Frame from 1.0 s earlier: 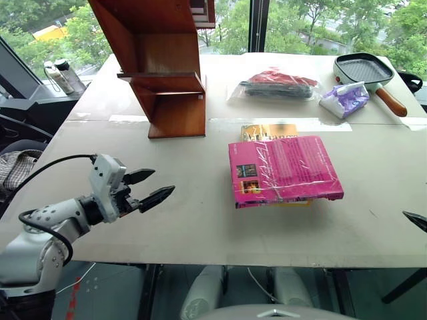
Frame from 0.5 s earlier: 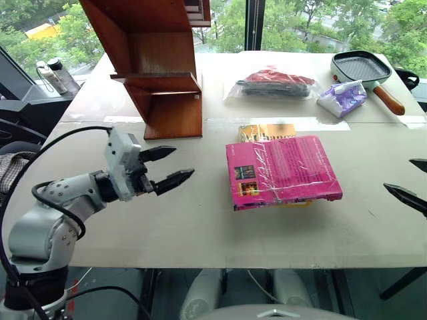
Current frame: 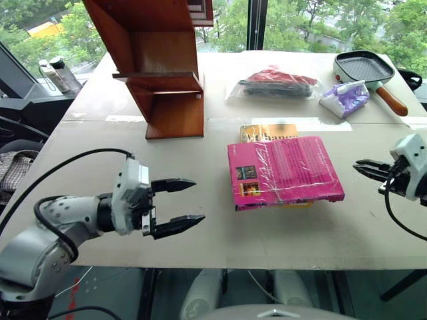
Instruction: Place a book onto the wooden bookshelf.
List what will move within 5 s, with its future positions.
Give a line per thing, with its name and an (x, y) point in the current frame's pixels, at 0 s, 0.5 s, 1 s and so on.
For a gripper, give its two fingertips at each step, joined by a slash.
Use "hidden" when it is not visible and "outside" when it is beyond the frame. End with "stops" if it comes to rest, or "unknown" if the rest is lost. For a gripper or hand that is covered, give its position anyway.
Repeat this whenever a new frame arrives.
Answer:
pink book: (282, 171) (282, 171) (273, 171) (262, 171) (255, 169) (248, 167) (246, 167) (246, 167) (254, 167) (258, 161) (232, 125)
left gripper: (196, 183)/(206, 217) (189, 195)/(196, 231) (189, 198)/(199, 233) (189, 201)/(200, 234) (189, 201)/(202, 232) (190, 200)/(203, 230) (196, 200)/(208, 212) (210, 207)/(213, 189) (236, 186)/(235, 159) (241, 175)/(244, 161) (218, 139)/(222, 136)
right gripper: (353, 166)/(356, 162) (339, 190)/(340, 186) (323, 194)/(323, 190) (306, 192)/(307, 188) (300, 187)/(301, 183) (294, 181)/(295, 177) (301, 190)/(305, 174) (321, 214)/(329, 171) (324, 219)/(335, 176) (325, 221)/(340, 180) (316, 193)/(334, 158)

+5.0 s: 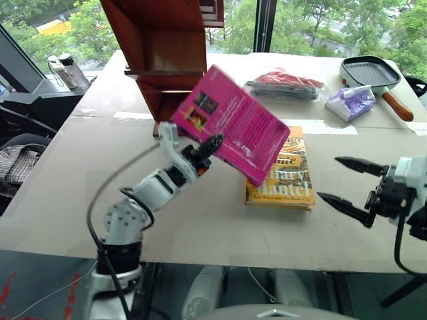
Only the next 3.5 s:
pink book: (232, 125) (259, 55) (202, 33) (152, 44) (163, 53) (163, 56) (163, 59) (163, 61)
left gripper: (218, 139)/(222, 136) (219, 66)/(233, 84) (169, 19)/(179, 38) (141, 39)/(144, 57) (155, 48)/(159, 66) (153, 49)/(165, 76) (150, 49)/(170, 85) (175, 54)/(199, 99)
right gripper: (316, 193)/(334, 158) (317, 132)/(342, 107) (314, 100)/(340, 69) (307, 89)/(332, 53) (319, 83)/(344, 41) (325, 92)/(348, 52) (330, 100)/(353, 63) (335, 110)/(356, 76)

